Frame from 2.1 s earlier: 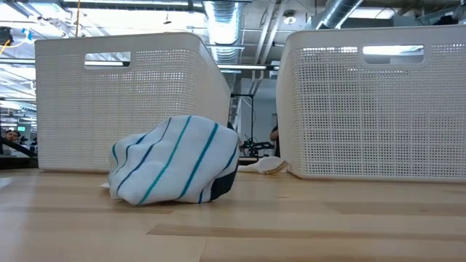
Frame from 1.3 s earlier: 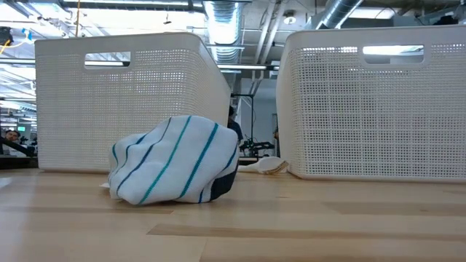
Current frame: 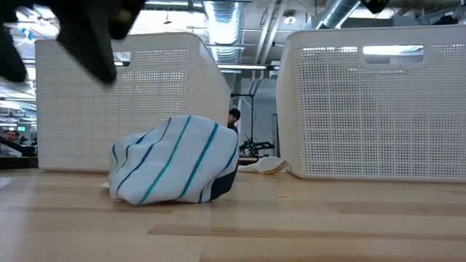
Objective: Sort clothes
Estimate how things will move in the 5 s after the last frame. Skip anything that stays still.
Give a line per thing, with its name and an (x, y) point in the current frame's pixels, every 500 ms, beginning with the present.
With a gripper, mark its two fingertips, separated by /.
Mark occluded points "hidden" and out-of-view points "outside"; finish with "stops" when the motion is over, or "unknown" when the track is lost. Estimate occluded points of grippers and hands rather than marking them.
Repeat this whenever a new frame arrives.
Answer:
white sock with blue stripes: (174, 159) (171, 160) (167, 160) (157, 159) (144, 154) (143, 147) hidden hidden hidden (149, 3) (142, 6)
left gripper: (20, 81)/(110, 82) (57, 122)/(131, 117) (94, 164)/(152, 152) (123, 188)/(156, 175) (133, 181)/(143, 172) (134, 173)/(143, 164) outside outside outside outside outside
right gripper: (373, 12)/(378, 12) (383, 11)/(387, 10) (392, 10)/(397, 9) (398, 12)/(402, 11) (400, 14)/(405, 13) (405, 12)/(410, 10) outside outside outside outside outside

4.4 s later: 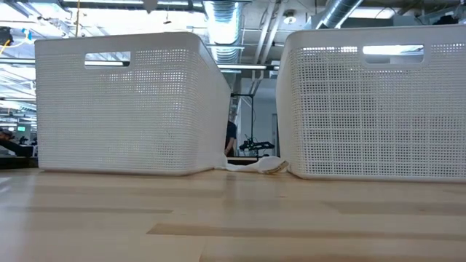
white sock with blue stripes: (150, 2) (143, 5) (137, 7) (136, 6) (134, 4) (155, 4) (168, 7) (174, 4) (181, 4) hidden hidden
right gripper: outside outside outside outside outside outside outside outside outside (170, 84)/(177, 82) (179, 79)/(189, 79)

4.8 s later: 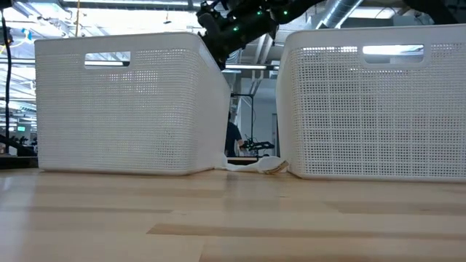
left gripper: outside outside outside outside outside outside (49, 24)/(54, 19) (51, 30)/(56, 24) (52, 27)/(56, 22) (59, 29)/(64, 23) (59, 30)/(63, 24)
right gripper: (178, 93)/(186, 92) (182, 58)/(192, 59) (186, 29)/(197, 33) outside outside outside (252, 103)/(256, 99) (252, 121)/(257, 119) (242, 109)/(247, 107) (229, 96)/(225, 91) (235, 122)/(234, 118)

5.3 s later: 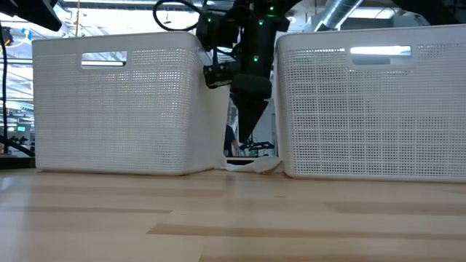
left gripper: (57, 31)/(61, 25) (58, 31)/(62, 25) outside outside (216, 101)/(228, 88) (276, 161)/(268, 143) (278, 172)/(262, 159) (276, 176)/(262, 164) (278, 175)/(266, 165) (276, 175)/(269, 168) (267, 177)/(267, 171)
right gripper: (241, 143)/(245, 140) (246, 111)/(250, 109) outside outside outside outside outside outside outside outside outside

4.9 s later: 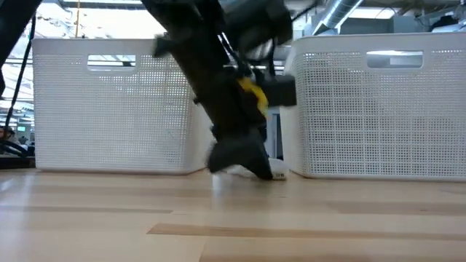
white sock with label: (256, 167) (262, 173) (258, 174) (255, 175) (255, 175) (253, 176) (247, 166) (254, 114) (257, 66) (248, 32) (260, 20)
left gripper: (269, 178)/(267, 171) (259, 174)/(265, 169) (224, 122)/(246, 125) (174, 76)/(213, 86) (80, 57)/(136, 65) (51, 56)/(111, 56) (49, 55)/(109, 54) outside outside outside outside
right gripper: outside outside outside outside (295, 108)/(317, 84) (270, 151)/(291, 135) (250, 192)/(262, 178) outside outside outside outside

